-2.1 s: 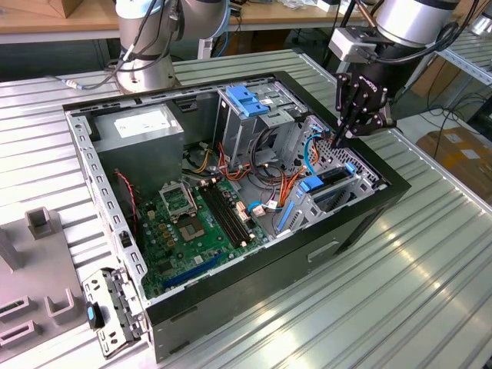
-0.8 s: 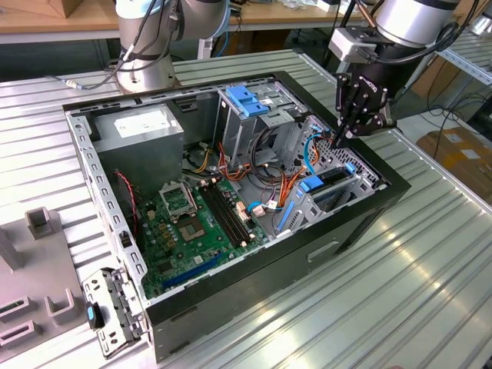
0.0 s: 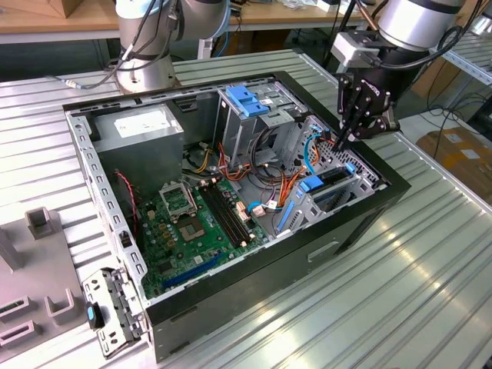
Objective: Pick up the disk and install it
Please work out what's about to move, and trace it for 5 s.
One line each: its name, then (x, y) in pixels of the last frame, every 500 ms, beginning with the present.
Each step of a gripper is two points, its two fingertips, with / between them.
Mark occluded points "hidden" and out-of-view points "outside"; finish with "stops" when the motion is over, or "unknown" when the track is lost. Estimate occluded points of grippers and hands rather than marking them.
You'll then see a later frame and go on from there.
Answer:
gripper: (344, 143)/(346, 146) (342, 145)/(345, 148) (341, 147)/(343, 150) (340, 152)/(342, 154) (341, 156)/(343, 159) (342, 160)/(345, 163) (341, 161)/(344, 164) stops

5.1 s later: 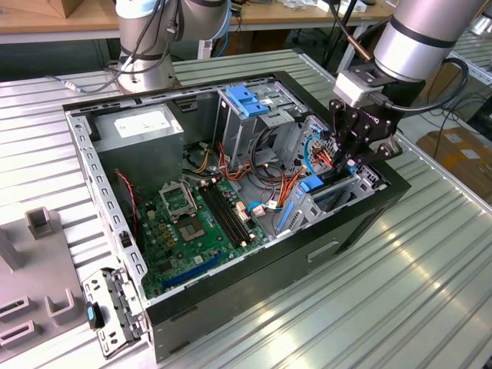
gripper: (340, 163)/(343, 167) (341, 158)/(347, 164) (343, 160)/(345, 162) (344, 161)/(344, 161) (344, 161)/(344, 161) (338, 165)/(338, 165) (346, 150)/(346, 150) (342, 137)/(342, 138) (331, 129)/(331, 129) stops

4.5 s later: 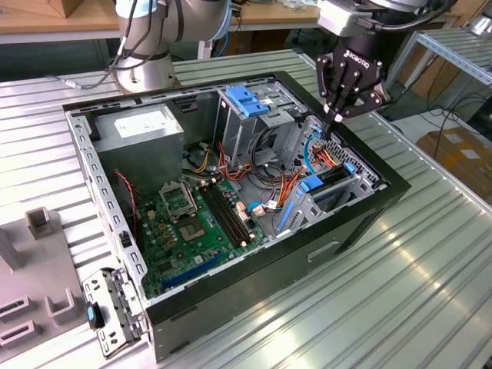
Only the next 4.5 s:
gripper: (330, 129)/(331, 129) (328, 127)/(329, 128) (327, 127)/(330, 130) (325, 127)/(332, 132) (325, 130)/(332, 135) (327, 135)/(334, 139) (328, 139)/(331, 141) (328, 140)/(331, 141) (329, 141)/(332, 142) (334, 146)/(337, 148)

